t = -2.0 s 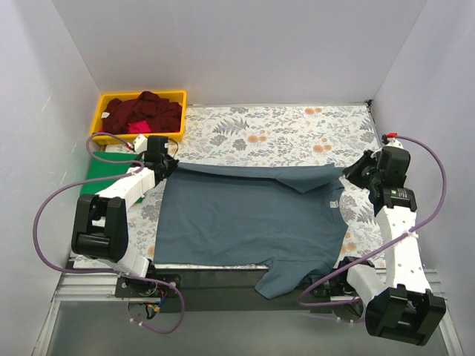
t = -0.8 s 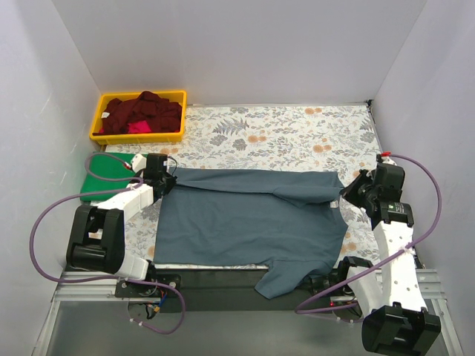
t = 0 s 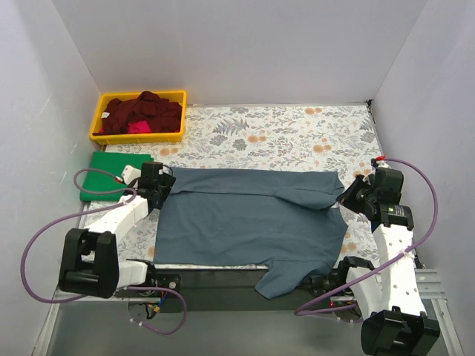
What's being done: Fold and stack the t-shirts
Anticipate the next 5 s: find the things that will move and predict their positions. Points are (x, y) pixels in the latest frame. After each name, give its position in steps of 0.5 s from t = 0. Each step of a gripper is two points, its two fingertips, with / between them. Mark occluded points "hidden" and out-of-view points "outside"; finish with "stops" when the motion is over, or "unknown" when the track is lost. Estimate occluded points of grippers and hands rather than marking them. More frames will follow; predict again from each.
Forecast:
robot's left gripper: (162, 197)/(171, 181) (168, 194)/(171, 188) (165, 183)/(166, 181) (166, 189)/(167, 188) (164, 180)/(166, 178) (159, 198)/(168, 187) (146, 177)/(164, 163) (148, 186)/(167, 174) stops
robot's right gripper: (338, 197)/(338, 197) (337, 198)/(337, 198) (339, 197)/(339, 197) (340, 198)/(340, 198) (340, 198)/(340, 198) (339, 201)/(342, 203) (321, 197)/(329, 198) (287, 215)/(289, 215) (295, 206)/(296, 206) (303, 195)/(305, 195) (300, 194)/(302, 192)

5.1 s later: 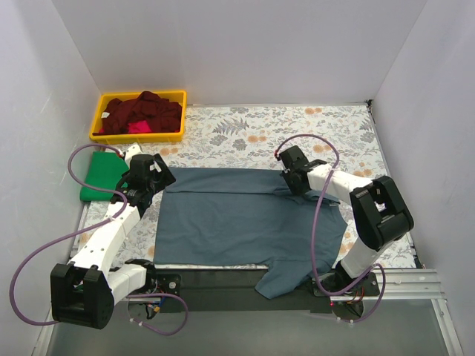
robot's left gripper: (150, 186)/(170, 174) (150, 186)/(170, 174) (151, 186)/(170, 174) (151, 186)/(170, 174) (151, 186)/(171, 174) (151, 186)/(171, 174) (151, 186)/(171, 174) (159, 187)/(180, 177) (229, 205)/(250, 200) (265, 211)/(284, 208) (273, 216)/(289, 215)
robot's right gripper: (299, 192)/(301, 191) (289, 192)/(292, 191) (293, 202)/(296, 201) (296, 204)/(298, 203) (298, 202)/(298, 202) (295, 203)/(295, 203) (282, 208)/(282, 208) (274, 217)/(279, 215) (318, 198)/(341, 203) (318, 205)/(336, 217) (313, 204)/(329, 213)

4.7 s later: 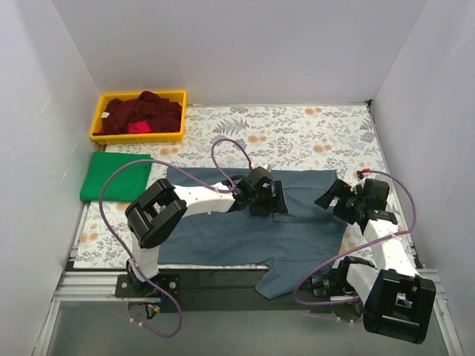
blue-grey t-shirt: (253, 223) (253, 223) (253, 223) (253, 223) (253, 223) (253, 223) (253, 221) (253, 219) (257, 208) (258, 203) (258, 203)
robot's left gripper: (269, 214)/(287, 211) (278, 218)/(287, 218) (280, 218)/(282, 218) (282, 214)/(284, 214) (281, 213)/(283, 212) (262, 216)/(273, 215) (198, 168)/(213, 161) (180, 173)/(190, 168) (180, 160)/(191, 154) (171, 156)/(189, 146) (157, 190)/(176, 176)
robot's right gripper: (316, 201)/(333, 211) (312, 205)/(327, 214) (314, 208)/(326, 216) (315, 213)/(327, 220) (320, 218)/(326, 222) (329, 200)/(337, 205) (334, 177)/(340, 182) (333, 177)/(333, 177) (336, 158)/(336, 158) (338, 145)/(347, 150) (325, 179)/(341, 184)

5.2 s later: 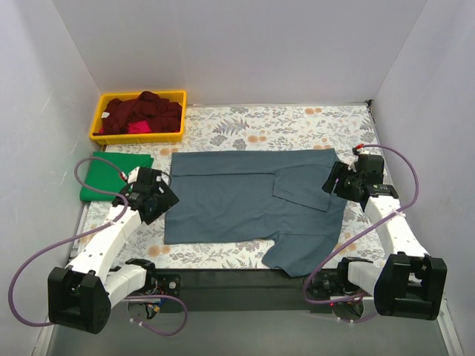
blue-grey t-shirt: (258, 203) (258, 203) (258, 203) (259, 202) (261, 194) stops
robot's left gripper: (157, 215)/(174, 202) (163, 235)/(174, 223) (170, 200)/(181, 189) (182, 181)/(192, 173) (182, 170)/(192, 161) (166, 197)/(179, 185) (163, 234)/(174, 222) (169, 232)/(173, 227) (169, 228)/(171, 227) stops
robot's right gripper: (323, 187)/(340, 192) (320, 189)/(336, 194) (304, 188)/(316, 190) (307, 179)/(318, 180) (309, 165)/(321, 167) (312, 171)/(330, 174) (310, 189)/(327, 190) (313, 192)/(330, 194) (326, 204)/(345, 209) (334, 219)/(344, 225) (333, 219)/(338, 223)

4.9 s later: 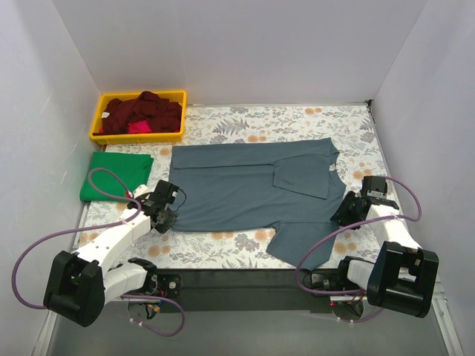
blue-grey t-shirt: (261, 194) (261, 195) (261, 190) (262, 180) (262, 178) (262, 177) stops
robot's left gripper: (168, 225)/(170, 224) (166, 224)/(167, 223) (162, 209)/(163, 208) (164, 192)/(165, 191) (168, 179)/(170, 178) (169, 183)/(171, 182) (168, 183)/(170, 182) (166, 184)/(168, 183) (165, 187)/(166, 186) (158, 190)/(168, 181) (147, 187)/(167, 171)
robot's right gripper: (332, 218)/(339, 223) (337, 223)/(337, 223) (342, 209)/(342, 209) (338, 186)/(338, 186) (337, 183)/(337, 183) (337, 182)/(337, 182) (334, 181)/(334, 181) (335, 173)/(335, 173) (333, 172)/(333, 172) (331, 167)/(341, 171) (321, 195)/(335, 201)

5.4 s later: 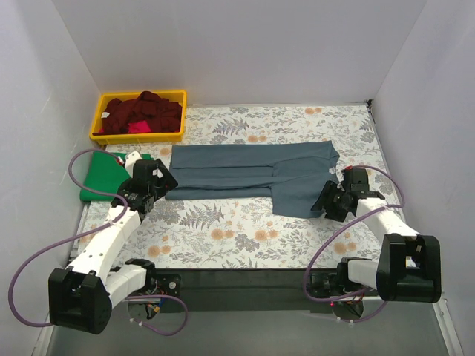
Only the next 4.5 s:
blue-grey t-shirt: (260, 174) (260, 174) (257, 172) (255, 171) (255, 171) (255, 171) (255, 171) (258, 176) (264, 185) (268, 189)
robot's left gripper: (150, 194)/(171, 180) (151, 194)/(172, 179) (151, 194)/(173, 180) (153, 196)/(174, 183) (155, 197)/(175, 185) (166, 186)/(179, 177) (173, 192)/(180, 187) (172, 194)/(176, 190) (166, 221)/(175, 210) (170, 199)/(188, 185)
robot's right gripper: (312, 208)/(325, 215) (313, 207)/(313, 207) (308, 155)/(308, 155) (304, 145)/(304, 145) (305, 141)/(310, 144) (330, 170)/(342, 179) (333, 188)/(340, 199) (344, 195)/(344, 195) (357, 197)/(360, 201) (348, 170)/(358, 177)

